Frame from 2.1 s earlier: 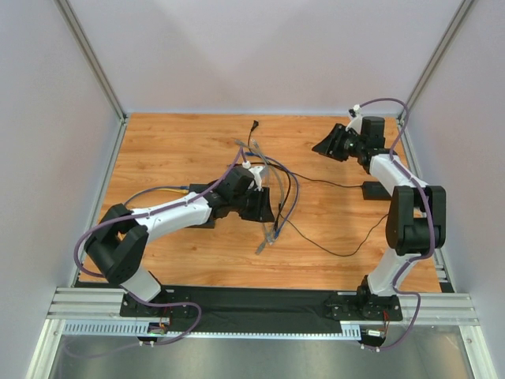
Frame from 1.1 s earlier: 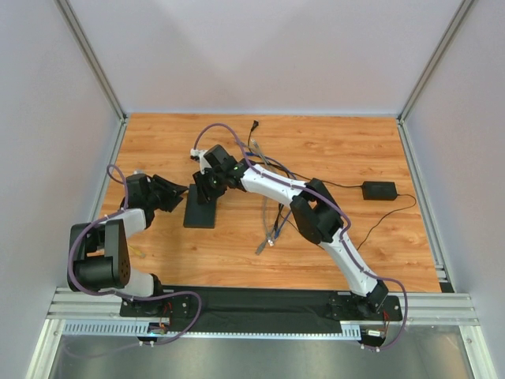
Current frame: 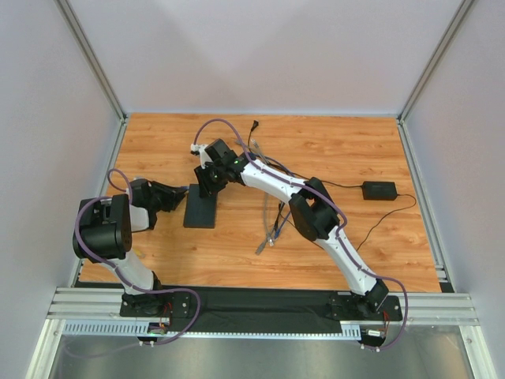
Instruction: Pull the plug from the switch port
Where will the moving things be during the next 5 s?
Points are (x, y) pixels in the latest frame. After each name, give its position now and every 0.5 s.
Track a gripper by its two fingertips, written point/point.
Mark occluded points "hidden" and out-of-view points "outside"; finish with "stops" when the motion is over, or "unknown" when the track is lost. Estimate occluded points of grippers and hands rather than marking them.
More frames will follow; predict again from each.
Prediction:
yellow ethernet cable: (142, 210) (142, 210) (142, 208) (142, 208) (142, 208) (142, 208) (142, 208) (142, 208) (138, 203) (132, 180) (165, 157)
robot's left gripper: (184, 194)/(185, 190) (186, 194)/(187, 190) (186, 191)/(186, 191) (185, 195)/(186, 191) (186, 193)/(187, 188) (186, 193)/(187, 188) (187, 190)/(187, 189) (185, 190)/(185, 189) (181, 191)/(181, 190) (163, 168)/(163, 168) (199, 156)/(199, 156)
robot's right gripper: (201, 196)/(205, 194) (202, 196)/(206, 194) (201, 194)/(203, 193) (200, 194)/(203, 193) (201, 194)/(203, 193) (201, 194)/(204, 193) (201, 194)/(204, 193) (203, 193)/(204, 193) (203, 193)/(204, 193) (201, 193)/(204, 192) (241, 176)/(247, 175)

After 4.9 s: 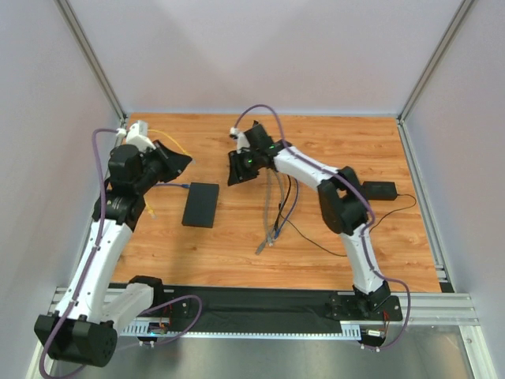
yellow ethernet cable: (155, 158) (243, 151) (268, 172) (270, 179) stops
robot's left gripper: (189, 158)/(189, 158) (270, 160)/(270, 160) (283, 201)/(286, 202) (245, 195)/(256, 197) (183, 196)/(190, 188) (181, 197)/(185, 189) (183, 192)/(186, 184) (184, 187)/(187, 180) (186, 188)/(188, 183) stops
robot's right gripper: (229, 183)/(235, 182) (336, 146)/(343, 149) (328, 145)/(334, 147) (304, 146)/(310, 148) (234, 170)/(241, 168) (213, 189)/(216, 188) (210, 188)/(212, 187) (207, 188)/(209, 187) (208, 188)/(209, 187) (207, 188)/(210, 186) (199, 195)/(202, 193)

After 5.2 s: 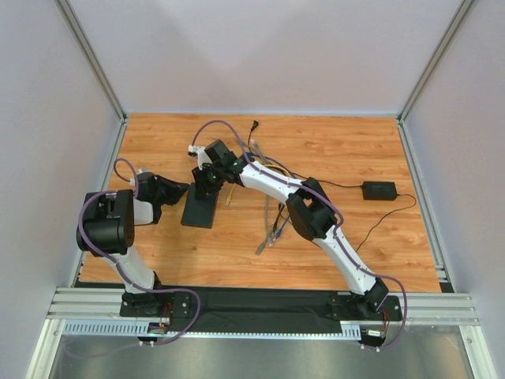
robot's left gripper: (187, 187)/(188, 185) (187, 187)/(187, 186) (185, 190)/(185, 189) (178, 180)/(178, 180) (182, 193)/(185, 188) (185, 196)/(186, 189) (184, 194)/(185, 189) (185, 192)/(186, 187) (186, 190)/(186, 188) stops

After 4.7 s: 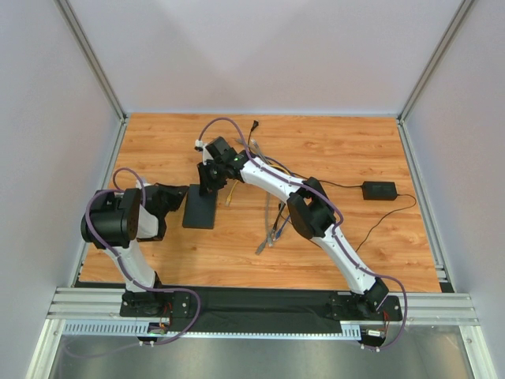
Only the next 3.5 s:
blue ethernet cable: (133, 209) (132, 212) (130, 213) (129, 201) (165, 145) (258, 169) (286, 180) (286, 183)
robot's left gripper: (185, 188)/(186, 187) (185, 188)/(185, 187) (178, 191)/(178, 191) (170, 176)/(170, 176) (202, 149)/(203, 149) (289, 186)/(289, 186) (285, 216)/(289, 218) (271, 204)/(283, 210)
robot's right gripper: (202, 195)/(203, 194) (202, 194)/(203, 194) (201, 196)/(202, 195) (199, 196)/(202, 195) (258, 166)/(265, 166) (335, 164)/(343, 167) (333, 163)/(341, 166) (322, 169)/(330, 172)

